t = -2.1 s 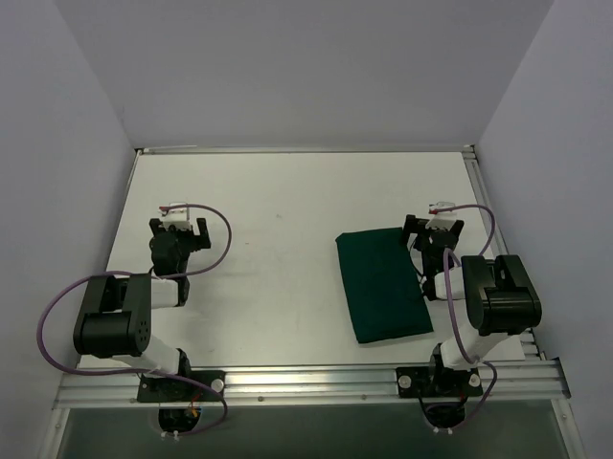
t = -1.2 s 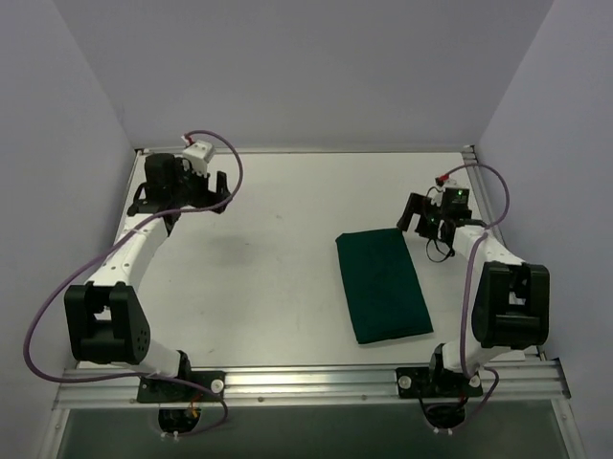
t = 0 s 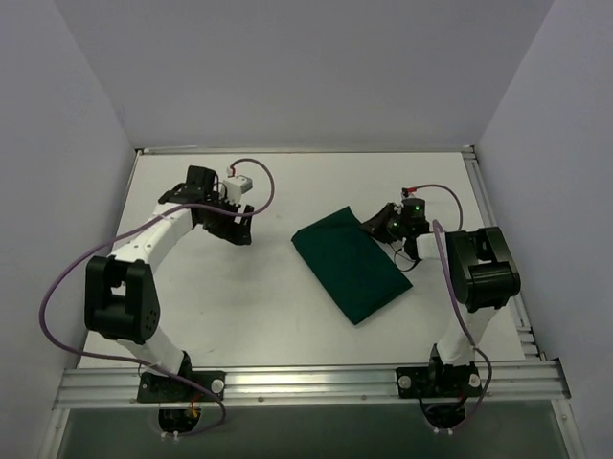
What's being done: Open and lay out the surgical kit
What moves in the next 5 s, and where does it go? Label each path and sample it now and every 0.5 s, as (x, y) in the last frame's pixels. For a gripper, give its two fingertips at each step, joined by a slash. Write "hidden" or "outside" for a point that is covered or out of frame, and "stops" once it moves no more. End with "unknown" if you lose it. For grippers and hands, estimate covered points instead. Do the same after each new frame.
green surgical cloth: (351, 264) (334, 236) (329, 230) (329, 230) (329, 230) (329, 230) (328, 231) (318, 233) (299, 240) (292, 244) (292, 244)
robot's left gripper: (231, 232)/(251, 241) (248, 220)/(267, 229) (269, 222)/(288, 235) (265, 220)/(284, 233) (264, 220)/(283, 232) (262, 219)/(281, 232) (250, 212)/(270, 225) (177, 206)/(202, 212) (163, 219)/(188, 222) (206, 225)/(229, 234) (239, 239)/(258, 259)
robot's right gripper: (360, 226)/(362, 227) (356, 207)/(357, 209) (349, 193)/(361, 205) (333, 170)/(352, 173) (333, 188)/(343, 189) (338, 184)/(341, 184) (318, 183)/(320, 183) (241, 214)/(243, 215) (183, 240)/(195, 241) (281, 199)/(303, 199) (337, 222)/(356, 224)

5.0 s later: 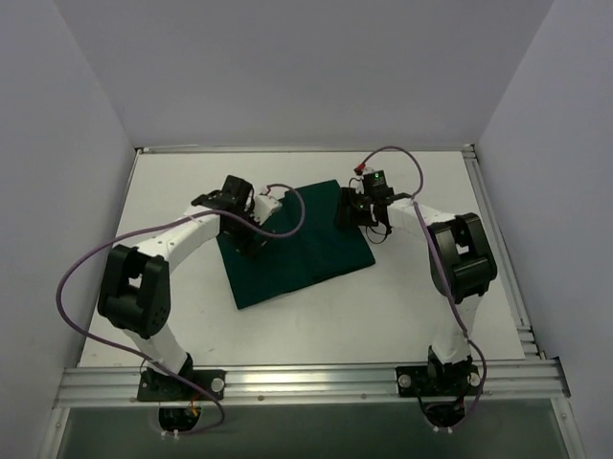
green surgical cloth: (292, 244) (294, 241) (296, 238) (291, 234) (291, 234) (291, 234) (291, 234) (294, 235) (309, 239) (324, 243) (324, 243)
robot's left gripper: (236, 239)/(255, 258) (266, 267)/(273, 295) (251, 250)/(260, 278) (255, 252)/(255, 252) (251, 253)/(257, 271) (224, 223)/(239, 239) (218, 232)/(232, 243) (222, 235)/(228, 239) (225, 239)/(225, 239) (225, 239)/(225, 239) (210, 227)/(222, 233)
robot's right gripper: (336, 222)/(356, 223) (354, 234)/(359, 235) (359, 220)/(373, 223) (309, 205)/(325, 205) (308, 209)/(325, 209) (304, 204)/(319, 204) (313, 207)/(316, 207) (323, 194)/(326, 194) (401, 199)/(404, 200) (459, 219)/(476, 231) (422, 235)/(436, 243)

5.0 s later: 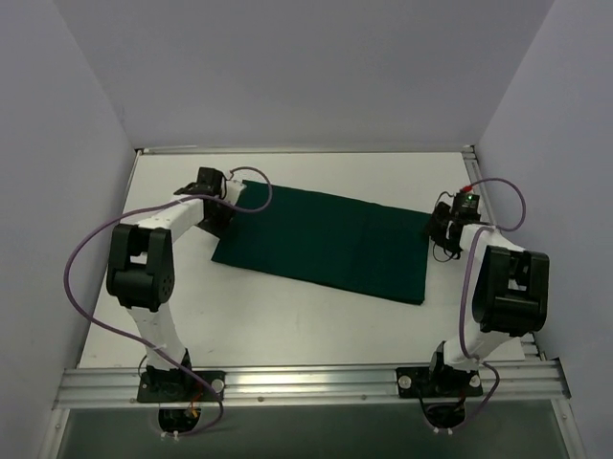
green surgical cloth: (324, 243) (323, 243) (318, 245) (306, 260) stops
robot's left gripper: (212, 230)/(223, 236) (226, 229)/(234, 232) (224, 245)/(224, 245) (207, 264)/(207, 264) (202, 268)/(207, 270) (186, 261)/(192, 269) (205, 295)/(206, 304) (202, 303)/(203, 309) (203, 305)/(203, 305) (203, 302)/(203, 302) (203, 298)/(203, 298)
robot's right gripper: (423, 233)/(438, 242) (420, 232)/(424, 235) (407, 230)/(410, 231) (406, 236)/(409, 237) (405, 236)/(419, 243) (421, 253)/(433, 261) (414, 276)/(427, 286) (406, 284)/(421, 295) (400, 296)/(417, 307) (407, 303)/(415, 308) (410, 299)/(413, 300)

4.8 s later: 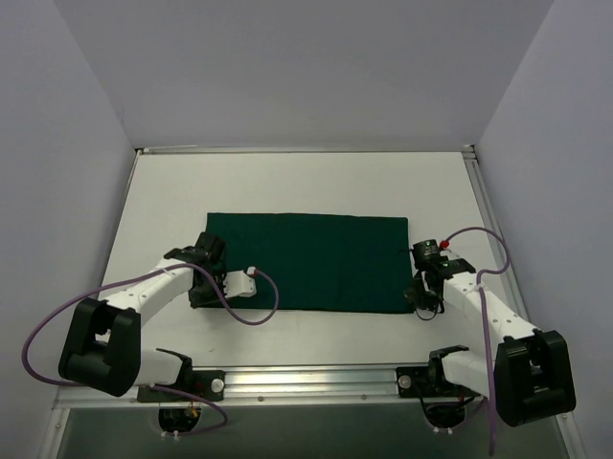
green surgical cloth: (306, 262) (306, 262) (305, 261) (304, 255) (305, 233) (305, 226) (306, 224) (306, 229) (305, 229) (305, 229) (303, 236)
robot's left gripper: (203, 301)/(203, 301) (201, 291)/(201, 291) (199, 270)/(199, 270) (197, 215)/(197, 215) (204, 162)/(204, 162) (211, 149)/(211, 149) (210, 131)/(210, 131) (200, 128)/(216, 138) (188, 155)/(209, 166) (184, 261)/(209, 271) (204, 273)/(204, 273)
robot's right gripper: (410, 303)/(413, 304) (408, 280)/(411, 282) (406, 253)/(409, 254) (407, 193)/(409, 195) (396, 144)/(398, 146) (394, 139)/(395, 140) (396, 131)/(397, 133) (390, 118)/(406, 136) (399, 174)/(428, 189) (394, 259)/(414, 268) (404, 272)/(406, 274)

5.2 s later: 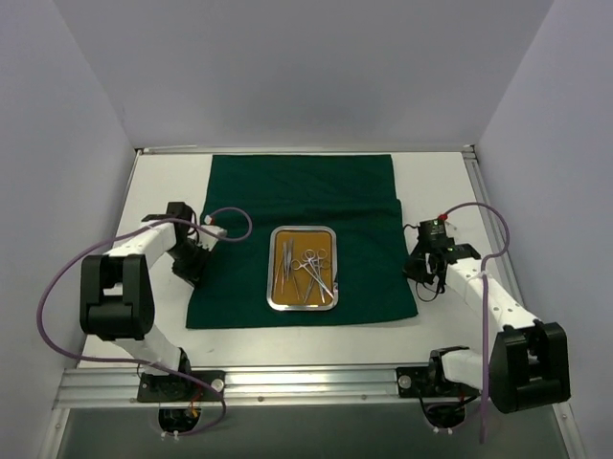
green surgical cloth: (302, 242) (299, 257) stops
steel tray with orange liner: (302, 268) (300, 286) (300, 286) (300, 285) (300, 284) (300, 285) (300, 284) (300, 284) (300, 285) (299, 283) (292, 279)
long ring-handled forceps: (313, 273) (310, 291) (310, 291) (310, 290) (310, 289) (310, 290) (310, 289) (310, 289) (310, 289) (308, 288) (302, 284)
small steel scissors: (313, 276) (311, 294) (311, 294) (311, 293) (311, 292) (311, 293) (311, 292) (311, 292) (312, 292) (310, 291) (304, 286)
steel tweezers: (285, 263) (284, 280) (284, 280) (284, 279) (284, 278) (284, 278) (284, 278) (284, 277) (284, 278) (281, 277) (275, 273)
robot's left gripper: (199, 287)/(199, 287) (180, 300)/(192, 306) (187, 199)/(196, 202) (210, 192)/(218, 196) (201, 186)/(218, 194) (197, 167)/(215, 173) (238, 266)/(252, 272) (252, 271)/(265, 275) (262, 277)/(271, 279) (269, 280)/(274, 282) (263, 280)/(267, 281)
robot's right gripper: (406, 274)/(409, 275) (407, 282)/(422, 293) (397, 186)/(399, 187) (374, 179)/(376, 180) (373, 169)/(377, 172) (378, 158)/(392, 162) (327, 258)/(337, 259) (330, 268)/(338, 269) (327, 269)/(333, 270) (328, 271)/(331, 271) (323, 269)/(325, 270)

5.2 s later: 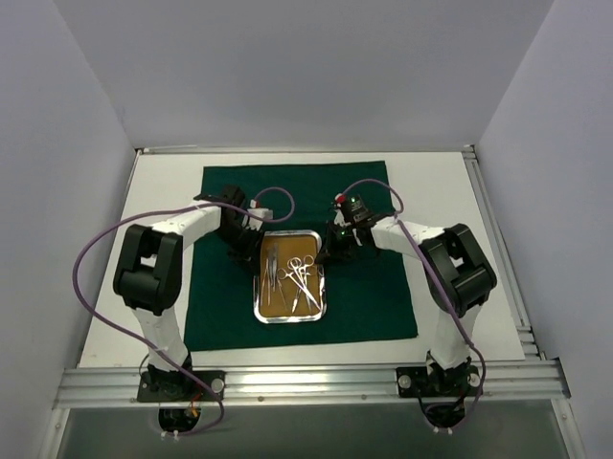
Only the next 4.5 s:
steel tray with orange liner: (289, 276) (273, 254) (263, 239) (255, 226) stops
long ring-handled forceps: (299, 282) (283, 261) (276, 253) (270, 248) (270, 248) (270, 248) (270, 248) (269, 243) (268, 239) (267, 235)
small steel scissors: (301, 284) (286, 263) (274, 249) (264, 237) stops
steel tweezers: (272, 271) (255, 249) (248, 234) (242, 221) stops
robot's left gripper: (257, 273)/(260, 273) (241, 252)/(244, 252) (229, 230)/(231, 230) (227, 218)/(229, 218) stops
robot's right gripper: (315, 262)/(318, 262) (298, 239)/(300, 239) (284, 222)/(287, 222) (284, 214)/(288, 216) (296, 206)/(310, 208) (266, 262)/(279, 258) (269, 268)/(277, 265) (270, 275)/(276, 273) (270, 272)/(274, 271) (267, 260)/(271, 259)

